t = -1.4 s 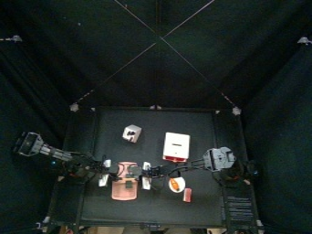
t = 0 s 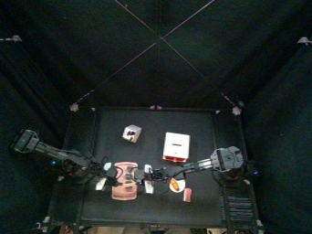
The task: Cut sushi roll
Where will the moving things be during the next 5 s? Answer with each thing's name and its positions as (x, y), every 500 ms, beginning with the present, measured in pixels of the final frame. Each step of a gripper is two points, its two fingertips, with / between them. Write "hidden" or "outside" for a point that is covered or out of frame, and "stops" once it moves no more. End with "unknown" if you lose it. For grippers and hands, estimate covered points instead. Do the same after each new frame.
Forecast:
robot's left gripper: (119, 184)/(117, 188) (119, 177)/(117, 181) (117, 180)/(116, 184) (117, 183)/(116, 187) (116, 183)/(115, 187) stops
robot's right gripper: (135, 180)/(135, 180) (136, 178)/(136, 178) (136, 181)/(136, 180) (136, 183)/(136, 182) (136, 184)/(136, 183) (136, 184)/(136, 183) (136, 185)/(136, 184) (136, 185)/(136, 184) (136, 186)/(136, 185) stops

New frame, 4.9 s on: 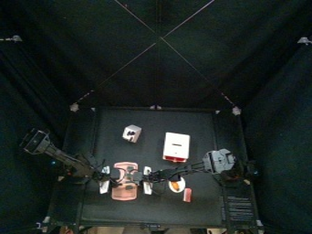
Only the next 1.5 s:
dark green sushi roll piece: (129, 186) (129, 188) (129, 191) (128, 193)
robot's right gripper: (137, 187)/(137, 187) (137, 191)/(137, 190) (138, 191)/(138, 190) (141, 192)/(141, 183)

